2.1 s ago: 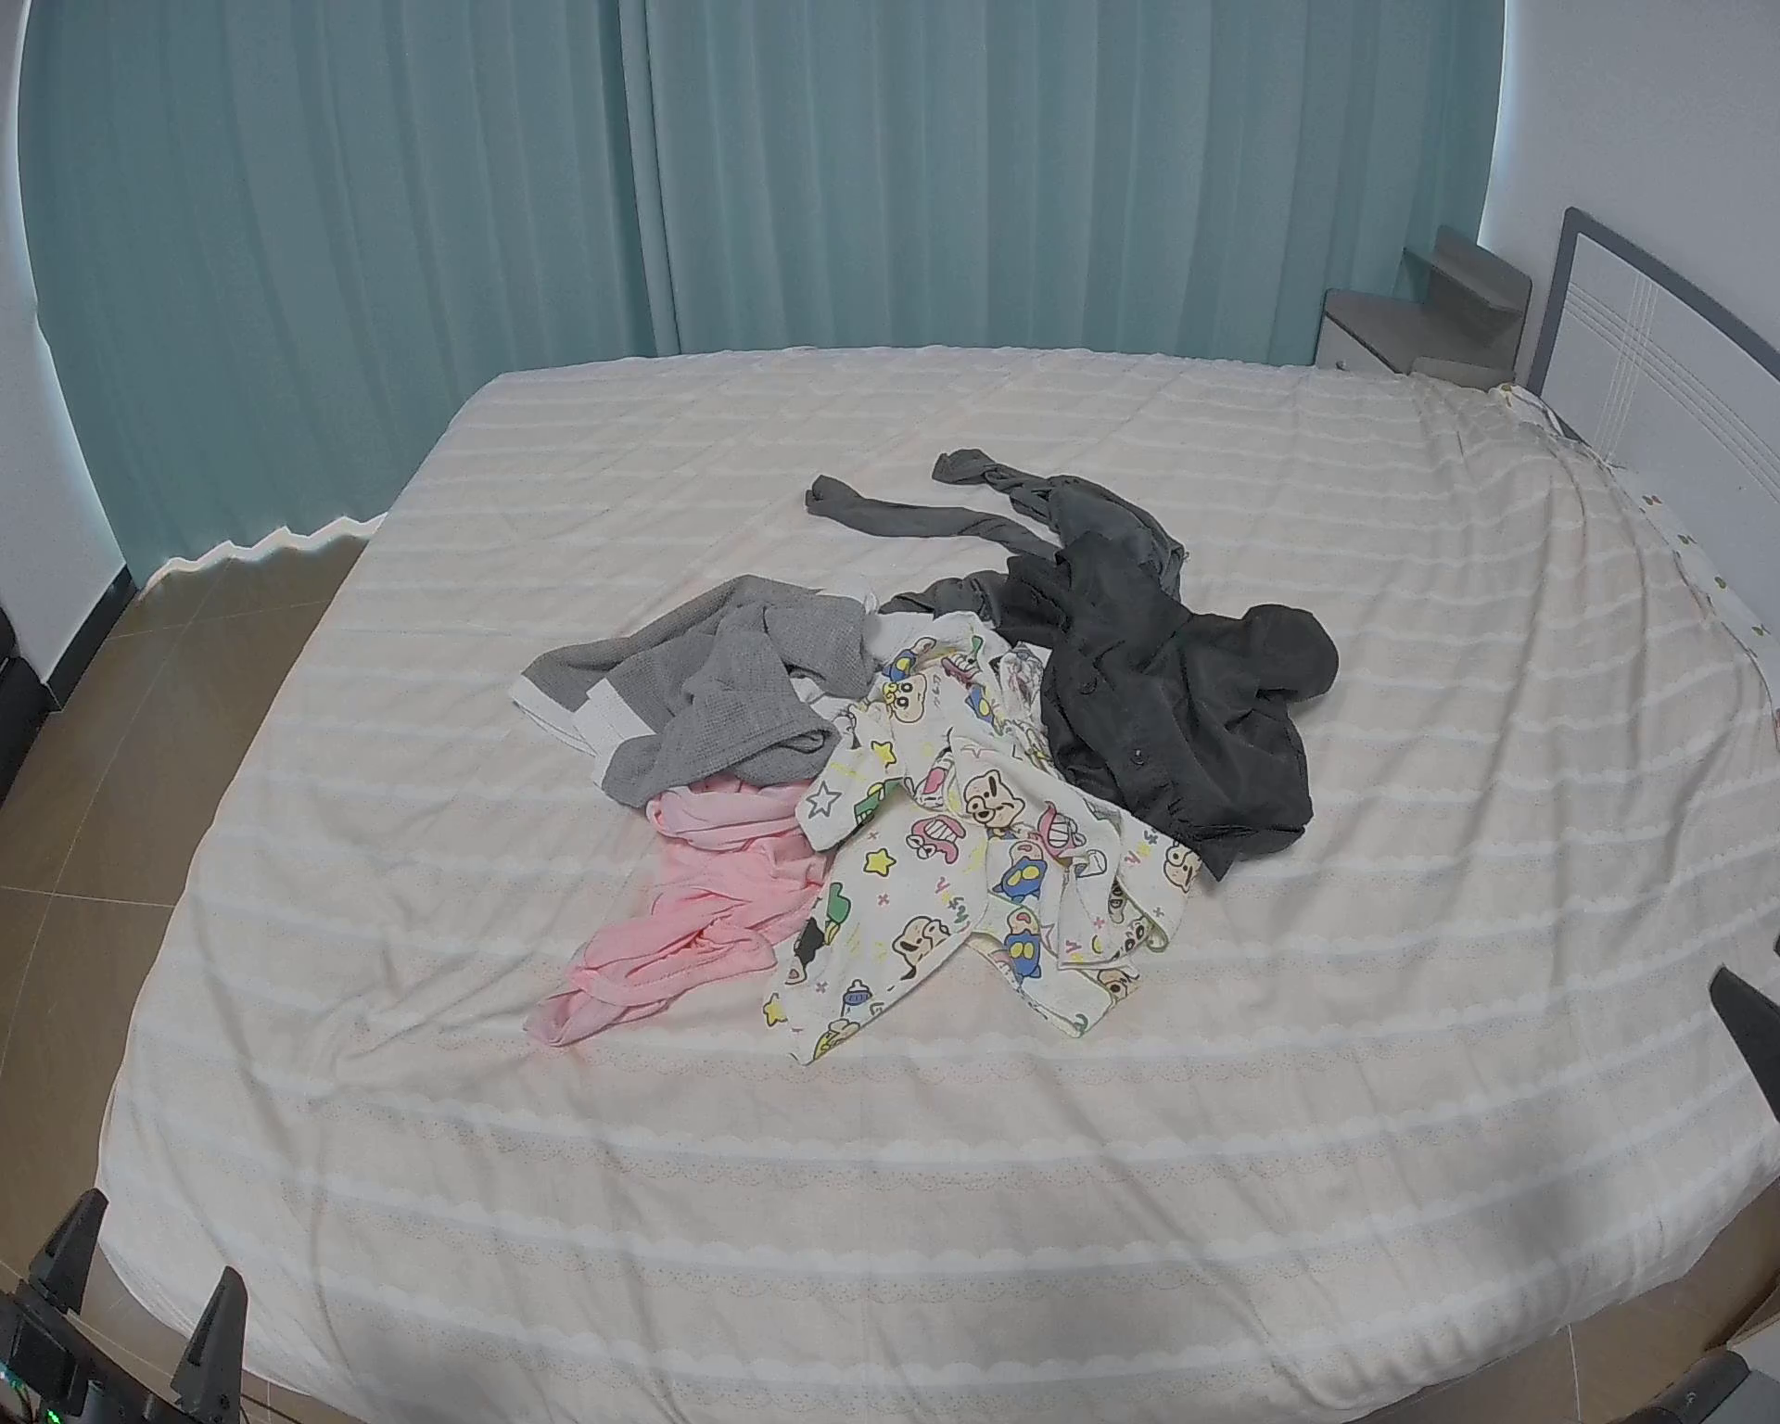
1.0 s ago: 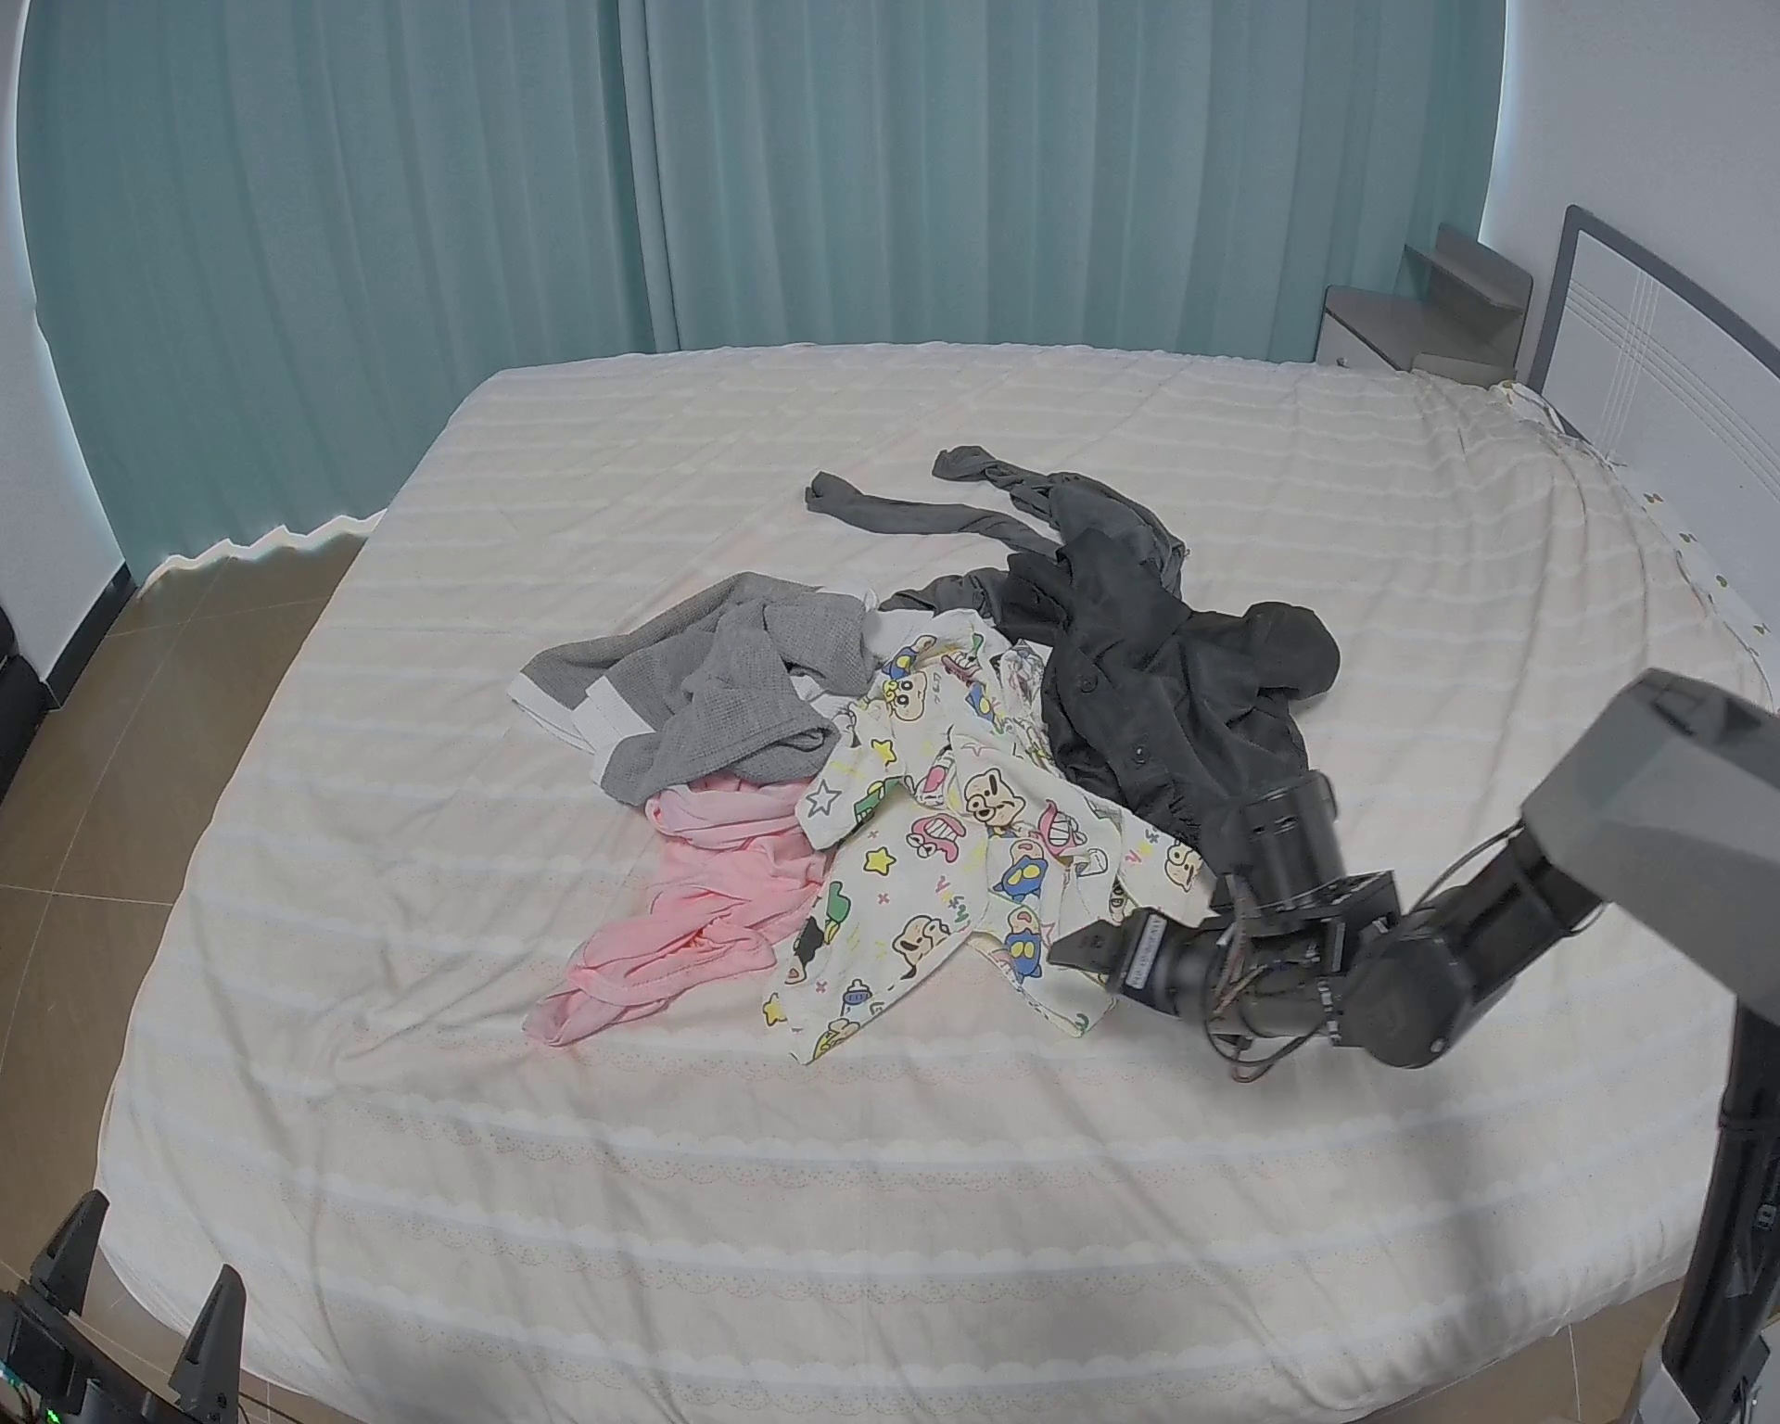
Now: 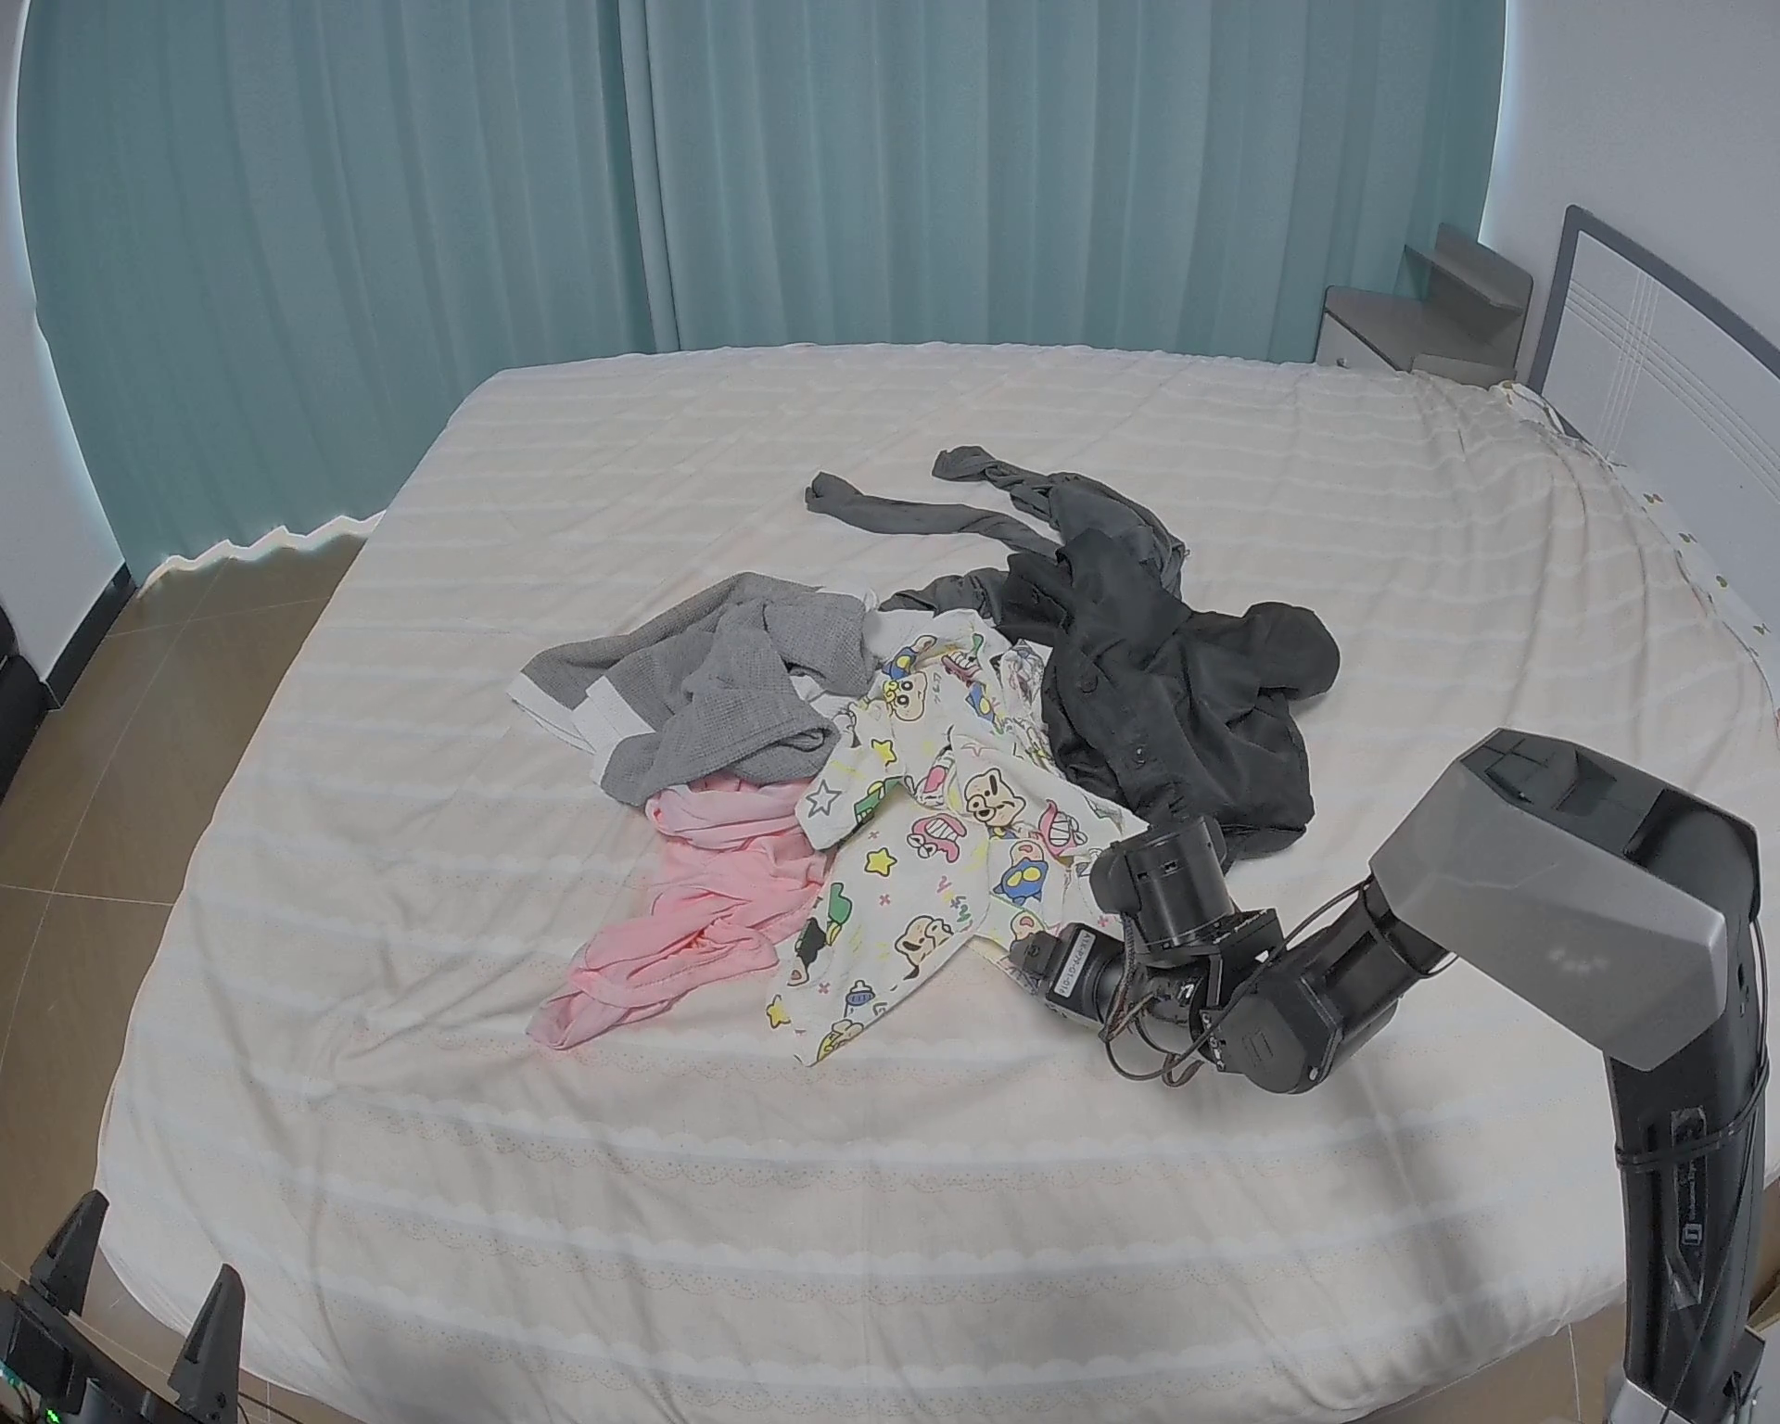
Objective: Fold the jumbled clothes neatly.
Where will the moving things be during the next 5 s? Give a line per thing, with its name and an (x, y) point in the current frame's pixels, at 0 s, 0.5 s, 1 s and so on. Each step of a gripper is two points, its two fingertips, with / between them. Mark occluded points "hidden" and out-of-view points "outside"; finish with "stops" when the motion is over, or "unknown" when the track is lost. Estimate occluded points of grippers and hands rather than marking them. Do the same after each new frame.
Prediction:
white cartoon-print pajama shirt: (962, 834) (962, 834) (962, 834) (958, 827) (962, 812) (979, 794) (983, 781) (973, 765) (977, 739) (981, 718) (991, 718)
robot's left gripper: (99, 1205)/(223, 1278) (100, 1205)/(223, 1278) (100, 1205)/(223, 1278) (99, 1205)/(223, 1278) (95, 1200)/(227, 1281) outside/(94, 1198) (259, 996)/(370, 1160) (622, 964)/(743, 1092) (726, 1007)/(855, 1099) (707, 997)/(827, 1082) (662, 972)/(784, 1056)
robot's right gripper: (1020, 941)/(1129, 992) (1006, 934)/(1113, 985) (1014, 912)/(1049, 929) (1051, 924)/(1057, 928) (1105, 815)/(1111, 820) (1184, 652)/(1190, 658) (1127, 522)/(1134, 528) (1012, 336)/(1021, 345) (951, 244)/(961, 255) (978, 214)/(988, 226) (994, 217)/(1004, 229)

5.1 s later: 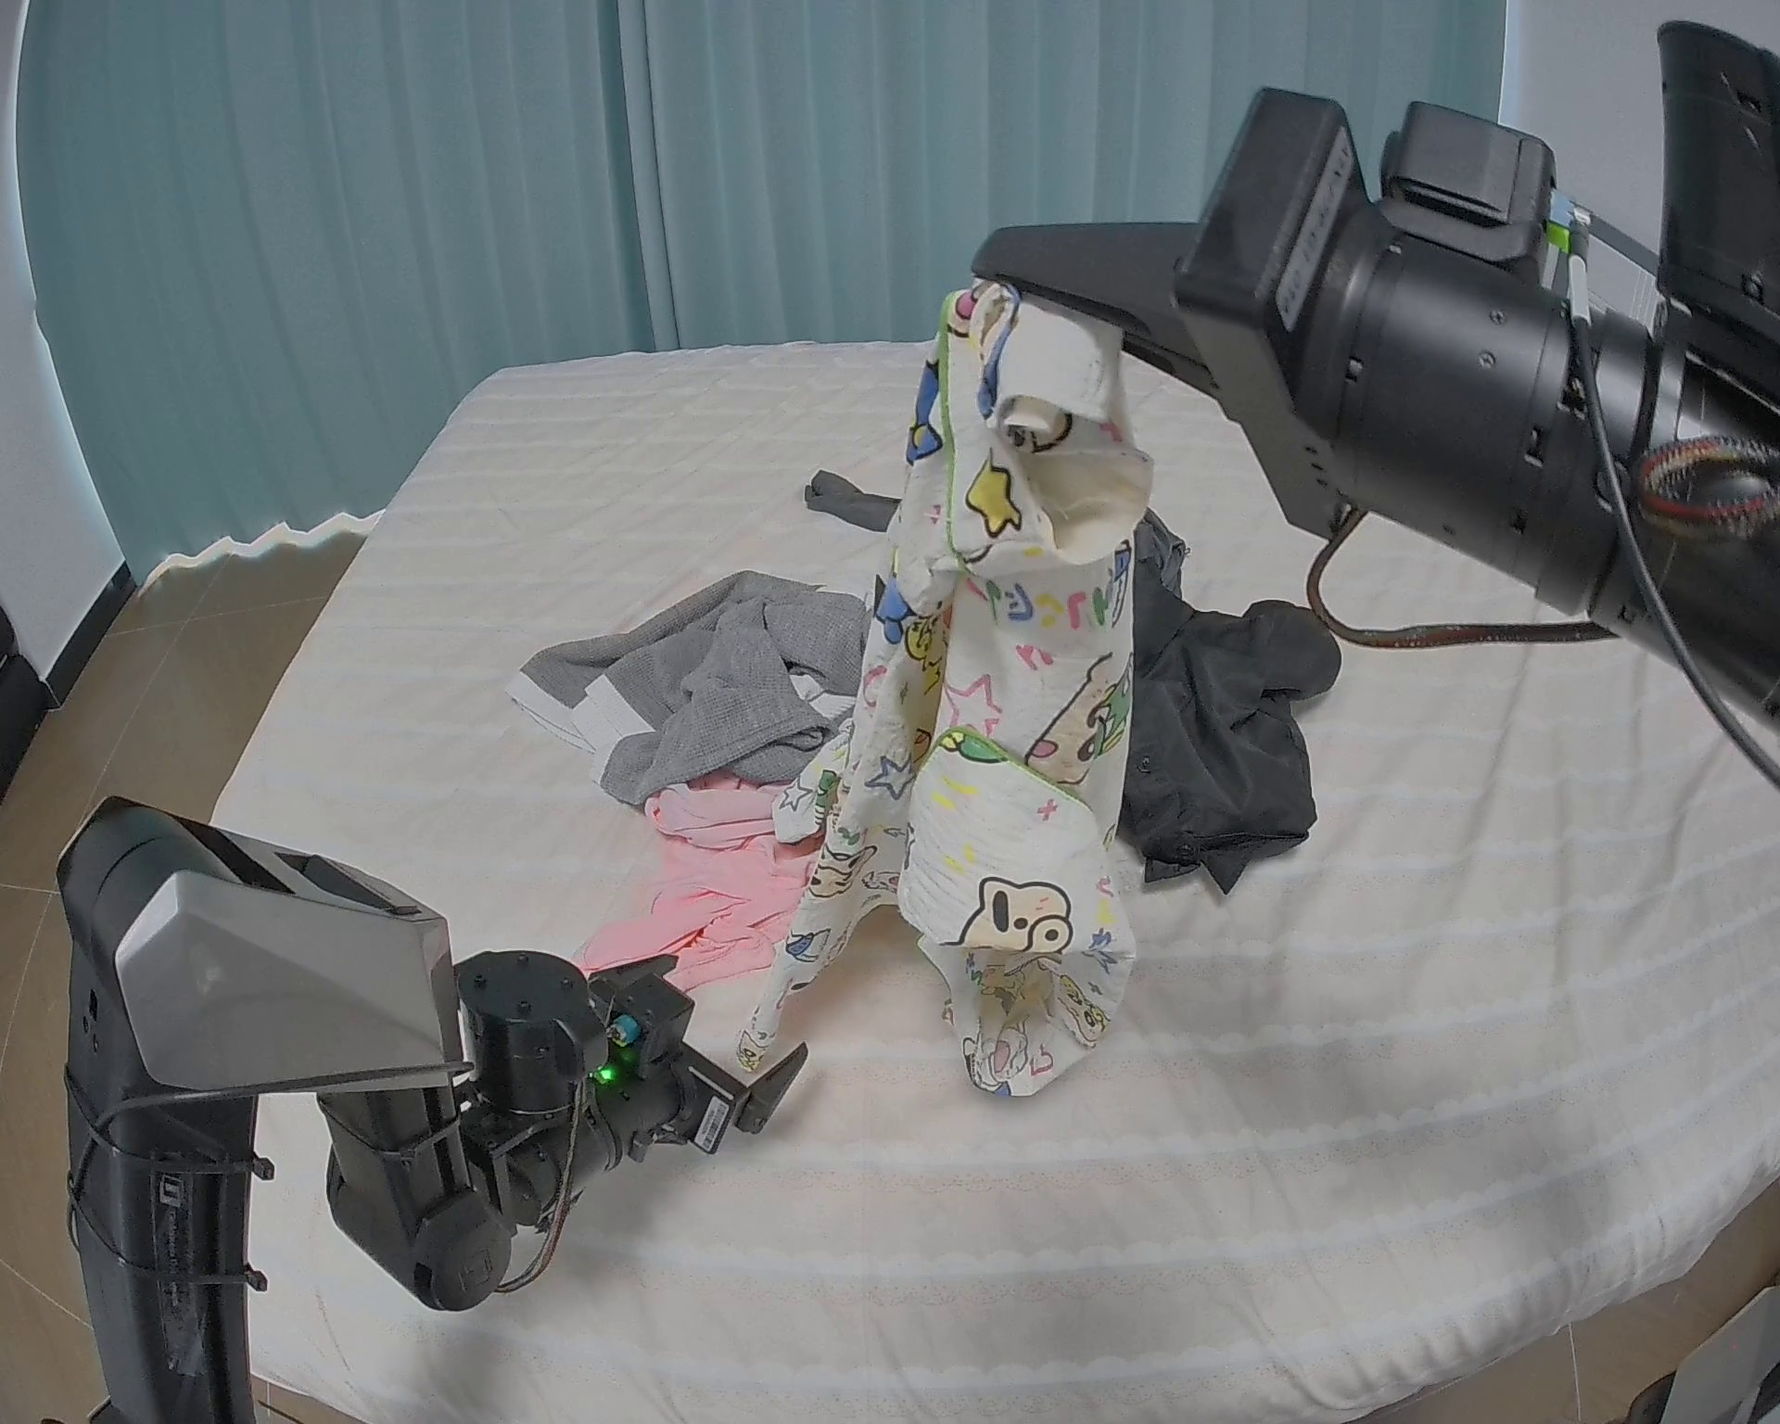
white cartoon-print pajama shirt: (993, 718) (1001, 712) (1064, 774) (1074, 789) (995, 706) (929, 582) (934, 592) (934, 611) (938, 609) (942, 615) (946, 634)
robot's left gripper: (670, 953)/(792, 1036) (744, 926)/(836, 983) (760, 935)/(765, 938) (594, 746)/(601, 747) (345, 392)/(353, 390) (211, 321)/(218, 318) (204, 347)/(211, 344) (206, 352)/(213, 349) (209, 355)/(216, 352) (214, 376)/(221, 374) (214, 380)/(221, 377)
robot's right gripper: (994, 217)/(1003, 229) (1018, 211)/(1027, 223) (1195, 314)/(1201, 323) (1404, 446)/(1408, 453) (1585, 271)/(1589, 279) (1628, 229)/(1631, 237) (1638, 218)/(1640, 226) stops

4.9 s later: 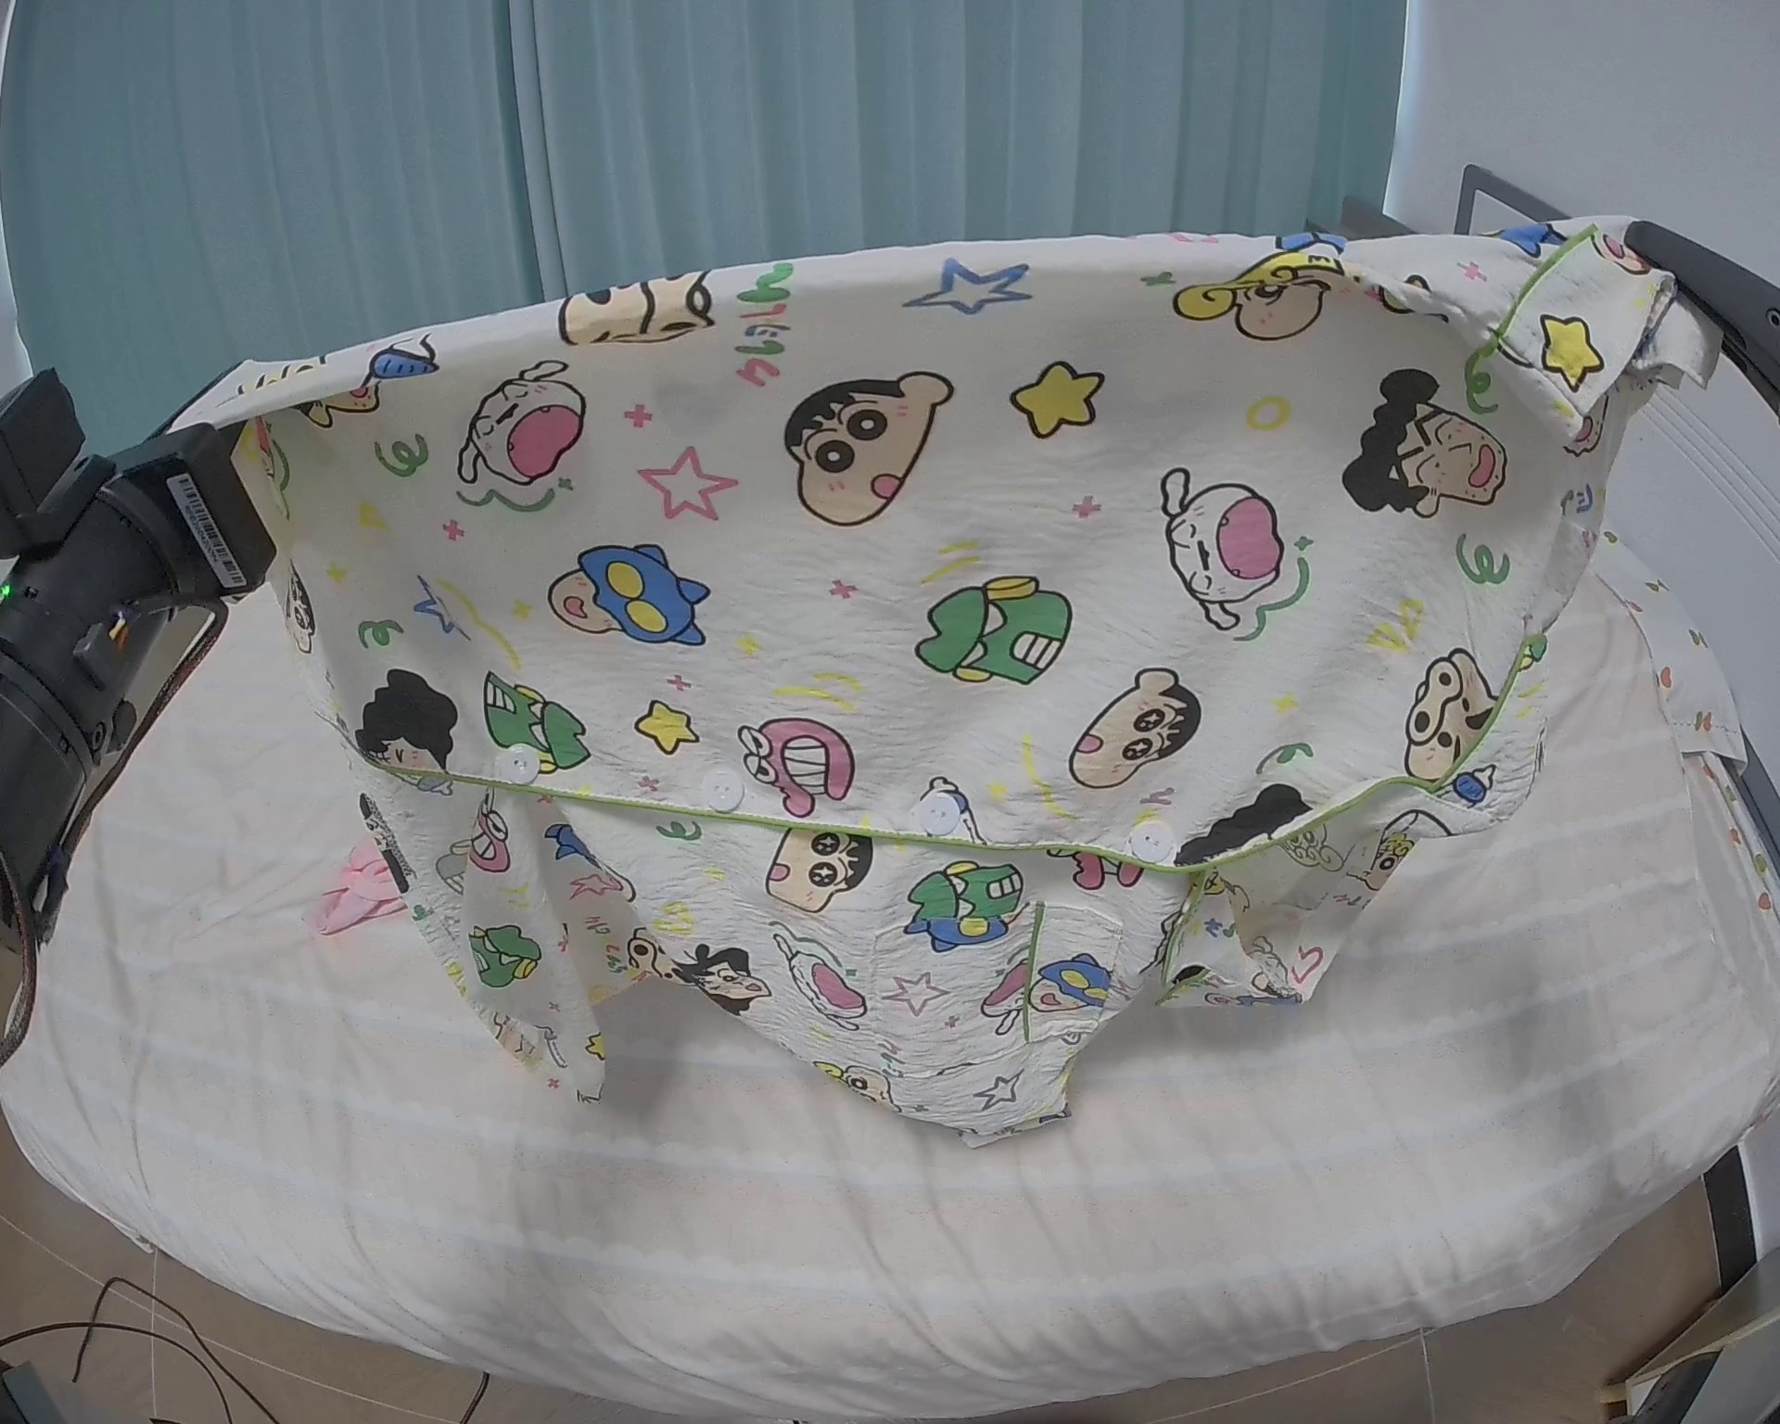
white cartoon-print pajama shirt: (946, 631) (948, 635) (948, 629) (959, 640) (977, 655) (996, 670) (982, 827) (981, 922) (982, 972) (980, 1023) (970, 1059)
robot's left gripper: (215, 381)/(222, 378) (217, 379)/(224, 376) (210, 374)/(217, 371) (207, 377)/(214, 374) (166, 367)/(172, 364) (162, 456)/(168, 454) (259, 753)/(266, 754) (353, 727)/(360, 727) (483, 734)/(490, 734) (575, 772)/(581, 772) (628, 776)/(636, 776)
robot's right gripper: (1641, 214)/(1643, 223) (1633, 218)/(1636, 227) (1642, 215)/(1645, 224) (1654, 221)/(1657, 229) (1732, 205)/(1733, 213) (1776, 263)/(1777, 271) (1647, 523)/(1650, 528) (1565, 560)/(1569, 565) (1490, 563)/(1495, 566) (1393, 625)/(1398, 628) (1321, 671)/(1326, 674)

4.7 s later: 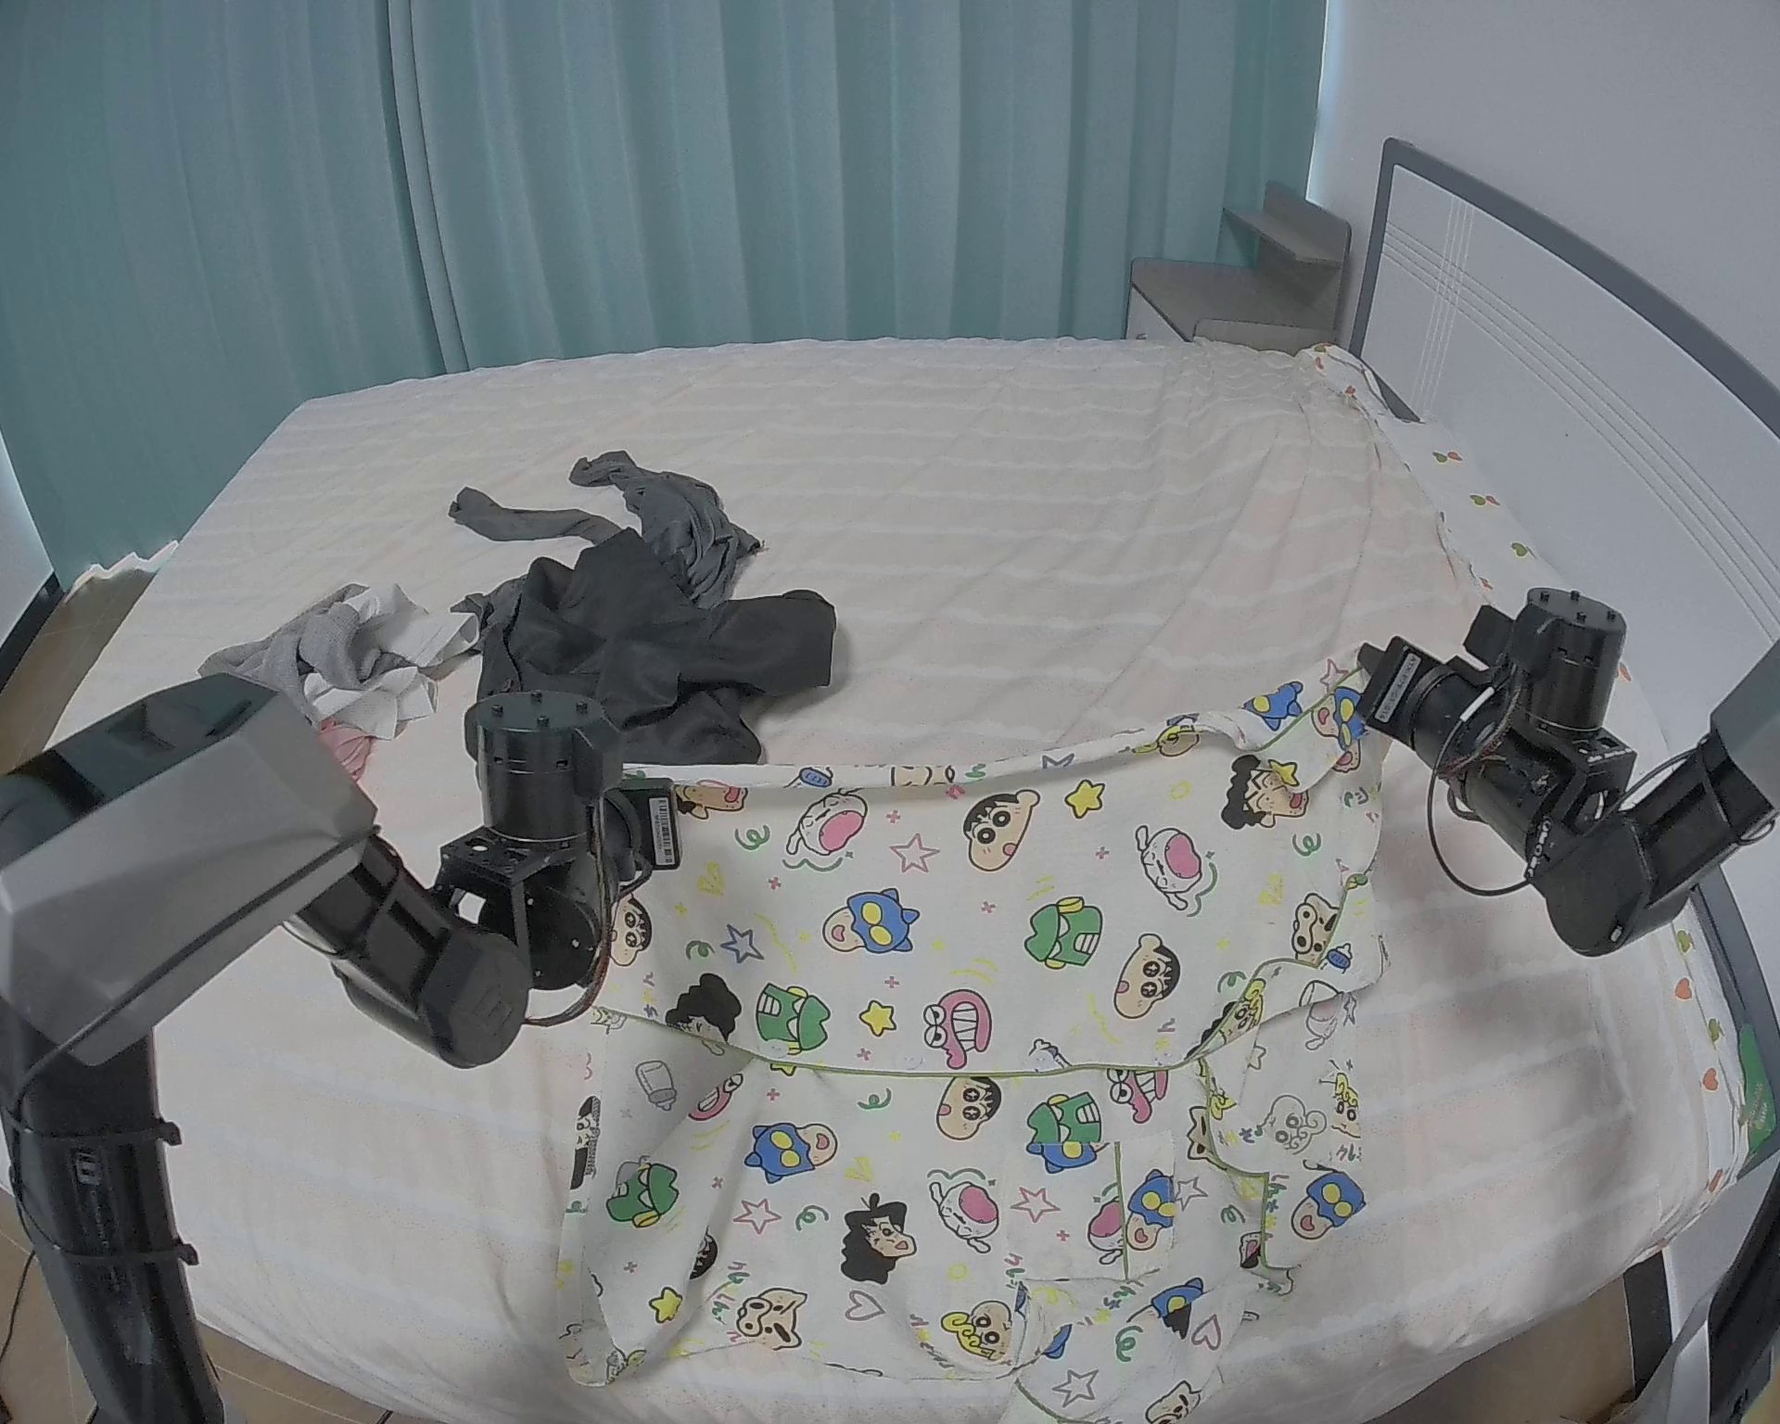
white cartoon-print pajama shirt: (973, 1040) (968, 1071) (968, 1076) (968, 1076) (968, 1076) (968, 1110) stops
robot's left gripper: (597, 770)/(603, 769) (602, 768)/(681, 758) (538, 753)/(651, 725) (468, 721)/(581, 676) (419, 799)/(545, 752) (418, 858)/(553, 813) (387, 892)/(525, 838) (371, 909)/(502, 844) stops
robot's right gripper: (1364, 643)/(1369, 646) (1281, 675)/(1322, 694) (1275, 663)/(1342, 733) (1315, 575)/(1339, 683) (1309, 706)/(1366, 793) (1230, 750)/(1288, 844) (1176, 826)/(1244, 912) (1161, 810)/(1232, 895) (1169, 732)/(1242, 810) (1178, 634)/(1253, 707) (1251, 772)/(1335, 831)

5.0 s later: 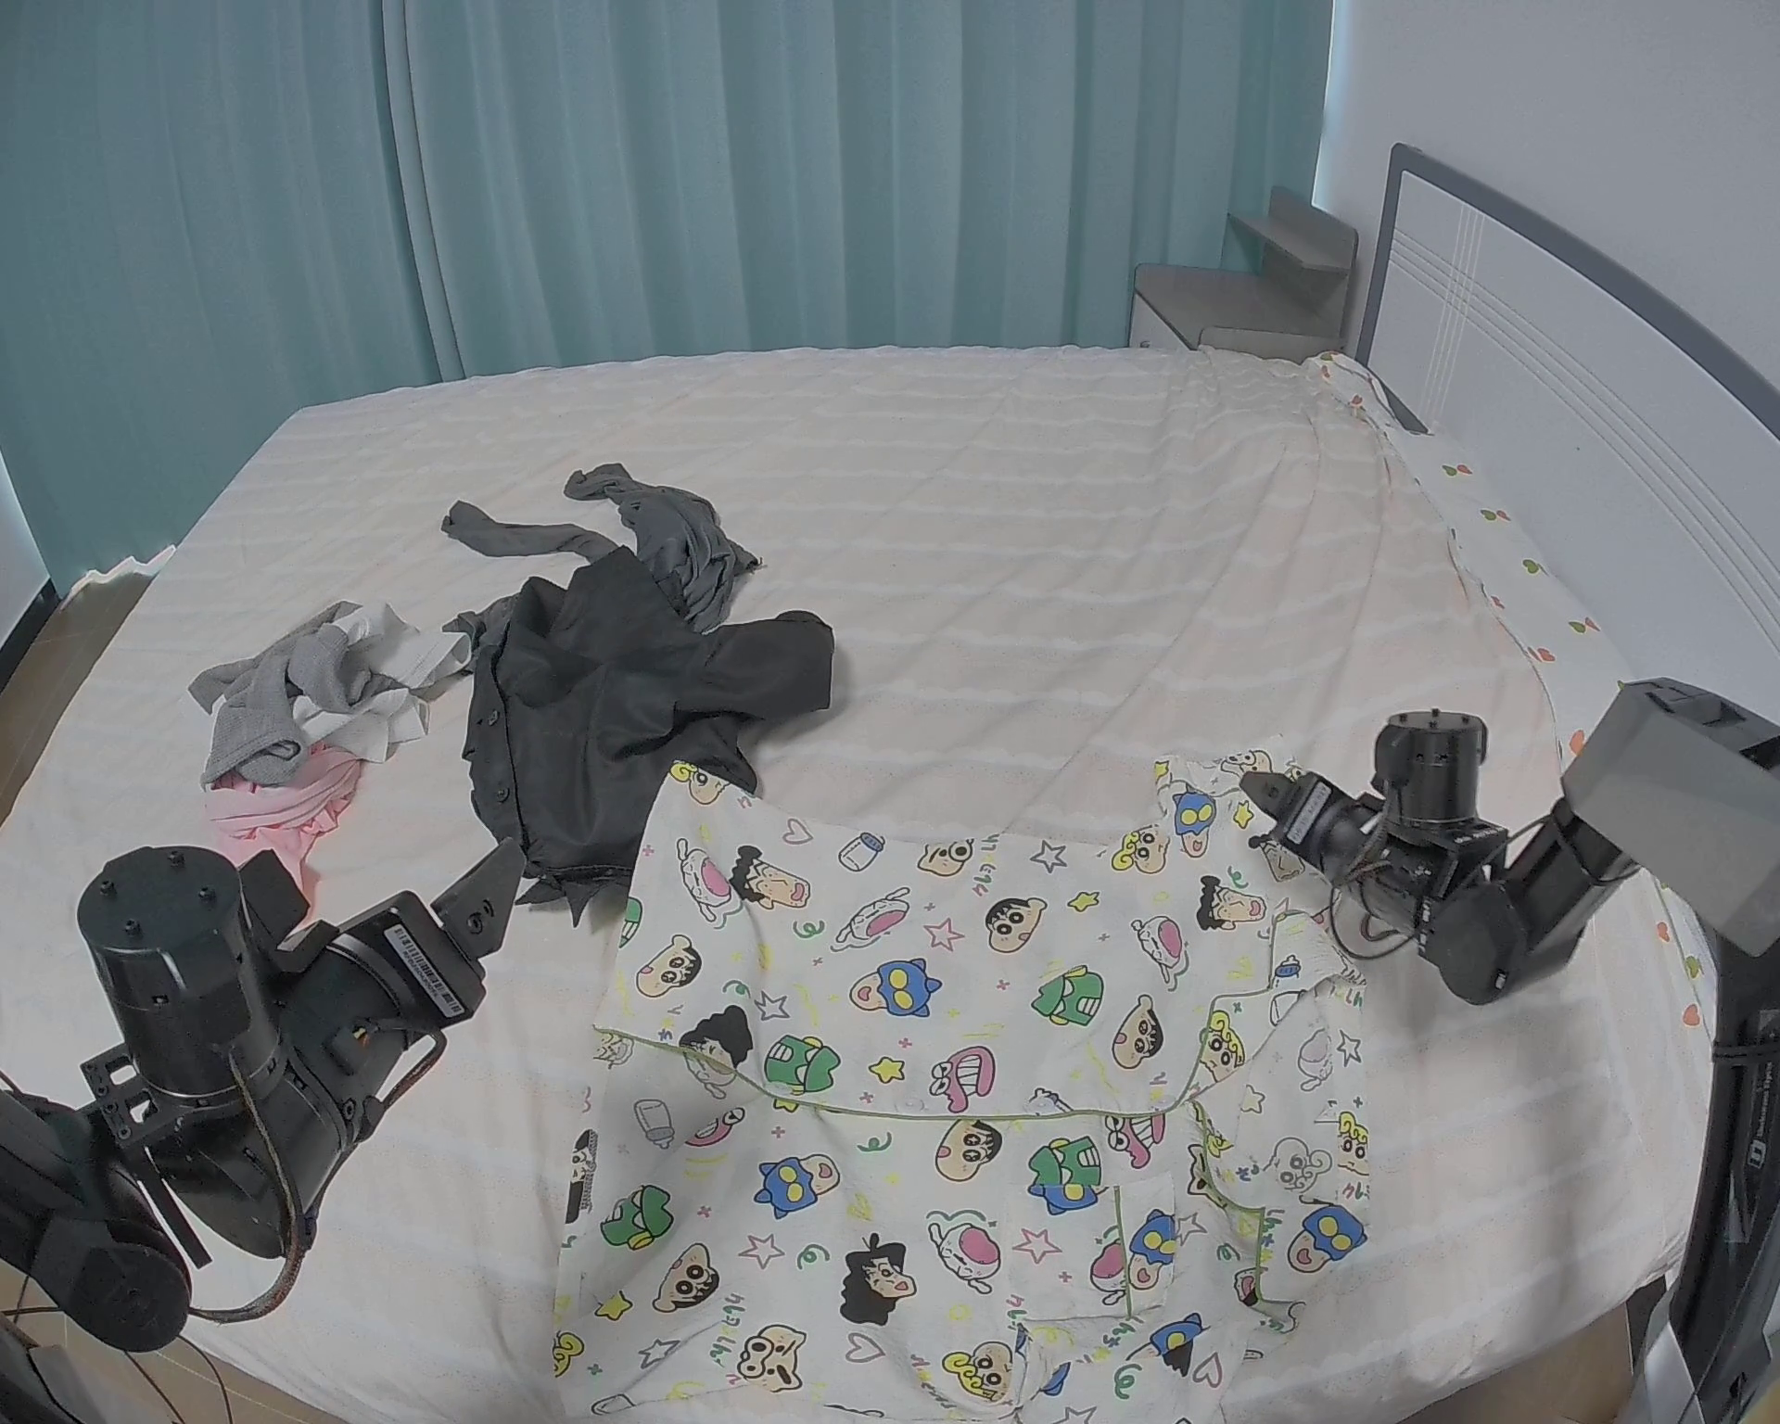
robot's left gripper: (370, 919)/(497, 850) (388, 931)/(516, 863) (407, 949)/(537, 883) (409, 951)/(538, 886) (411, 954)/(541, 889) (413, 956)/(543, 891) (415, 958)/(545, 894) (417, 961)/(545, 901) (417, 958)/(544, 896) (417, 958)/(544, 896) (465, 1022)/(596, 970)
robot's right gripper: (1251, 772)/(1335, 831) (1392, 916)/(1453, 934) (1328, 1024)/(1384, 1022) (1309, 1036)/(1365, 1034) (1319, 1043)/(1374, 1045) (1296, 1044)/(1345, 1054) (1360, 1031)/(1362, 1032) (1402, 1015)/(1404, 1016) (1429, 988)/(1431, 988) (1456, 963)/(1464, 967) (1463, 945)/(1511, 974)

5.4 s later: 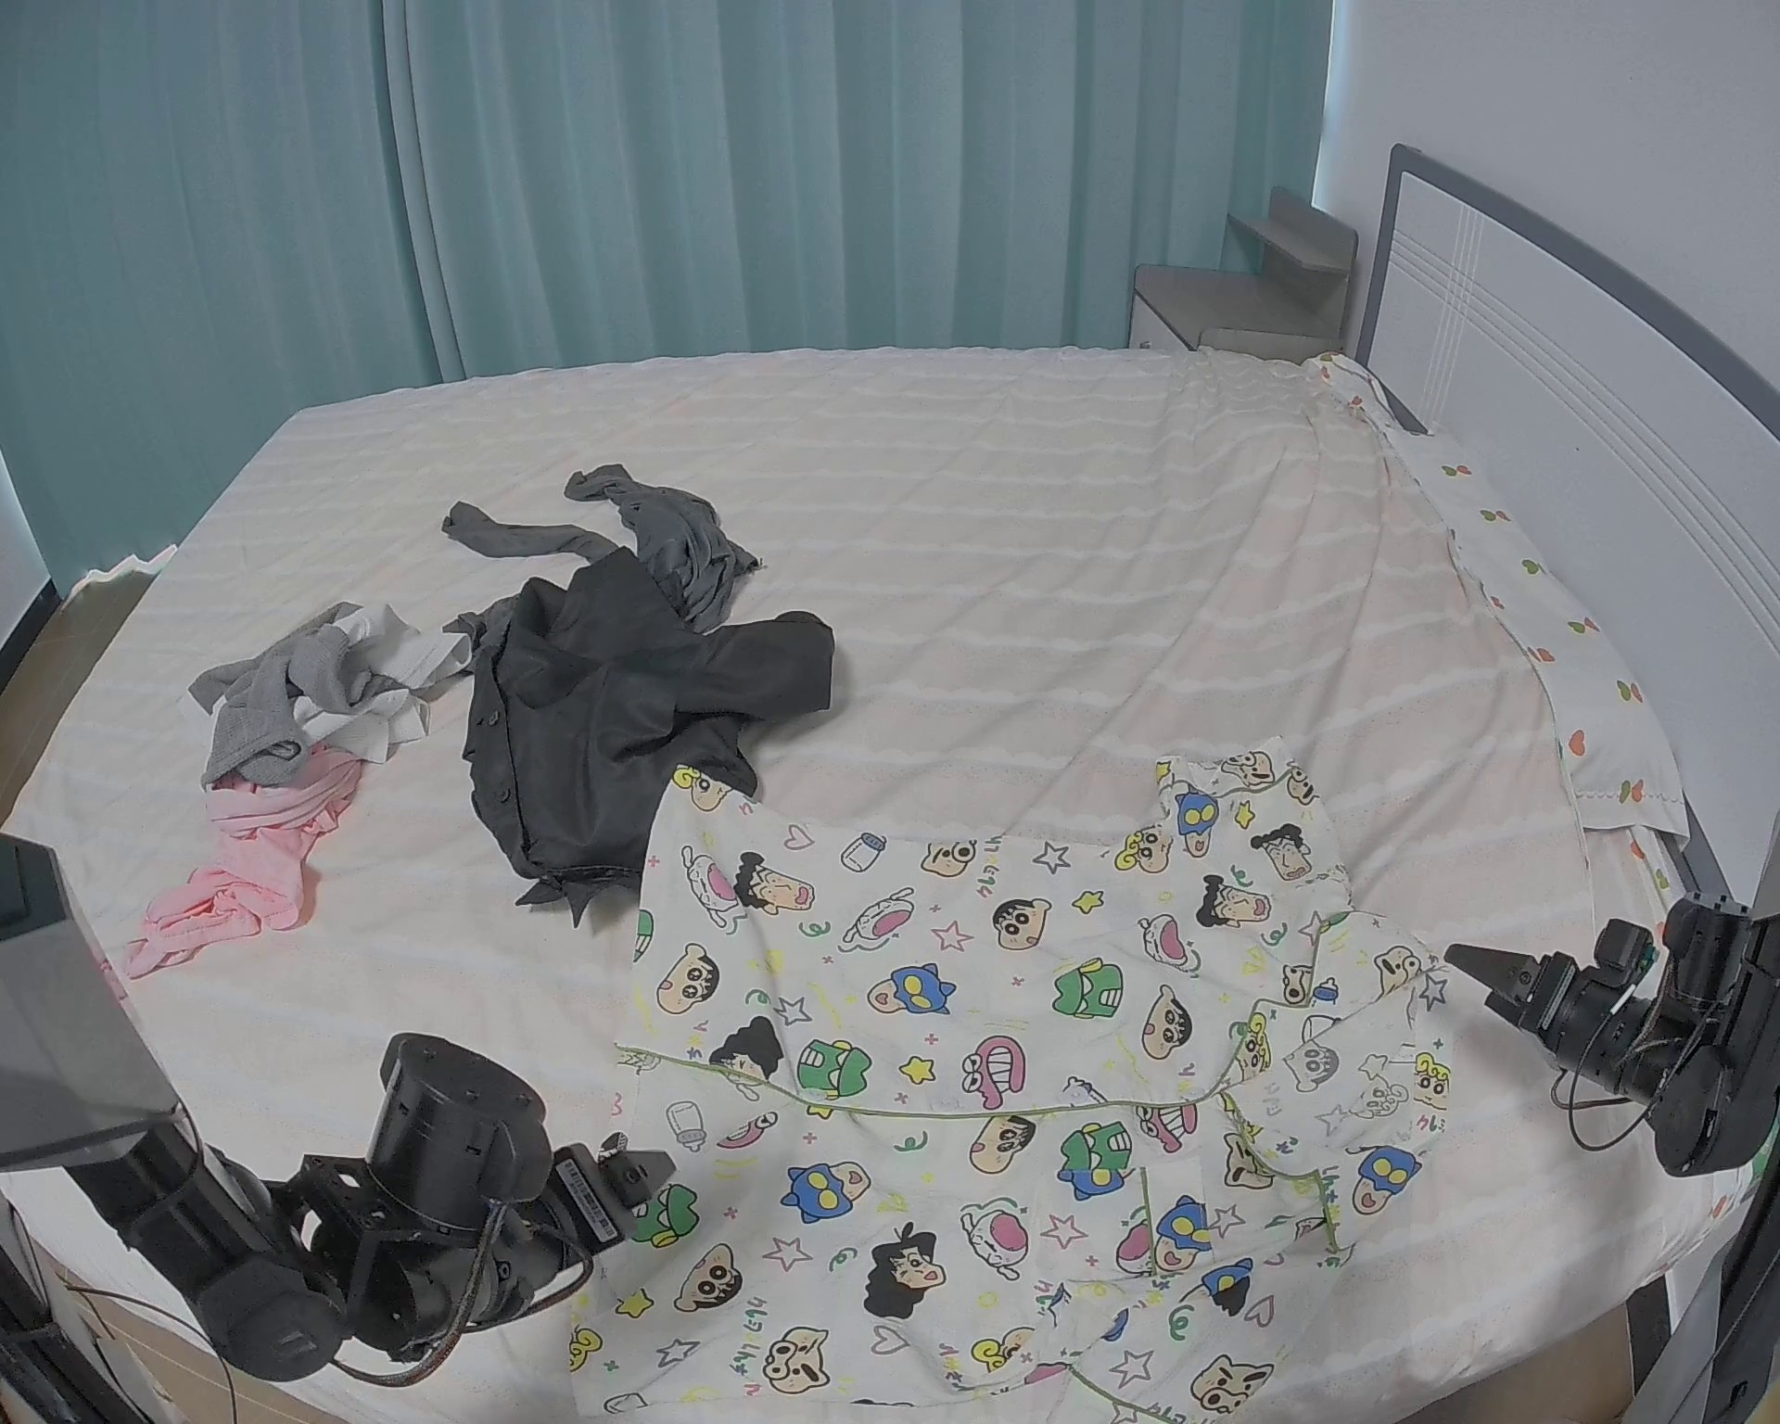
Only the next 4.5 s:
white cartoon-print pajama shirt: (1001, 1107) (1001, 1107) (1001, 1107) (1001, 1107) (1001, 1107) (997, 1105) (990, 1099) (990, 1099) (990, 1090) (990, 1007)
robot's left gripper: (546, 1229)/(660, 1164) (557, 1230)/(654, 1145) (588, 1234)/(693, 1160) (600, 1241)/(703, 1167) (649, 1206)/(652, 1204) (599, 1121)/(602, 1119) (535, 1060)/(538, 1057) (539, 1064)/(542, 1061) (549, 1129)/(552, 1127) (536, 1152)/(539, 1149)
robot's right gripper: (1452, 943)/(1492, 988) (1442, 969)/(1480, 1016) (1440, 975)/(1479, 1022) (1440, 976)/(1479, 1023) (1439, 978)/(1478, 1025) (1439, 980)/(1478, 1028) (1439, 982)/(1477, 1030) (1440, 984)/(1479, 1031) (1435, 1039)/(1489, 1057) (1402, 1094)/(1457, 1110)

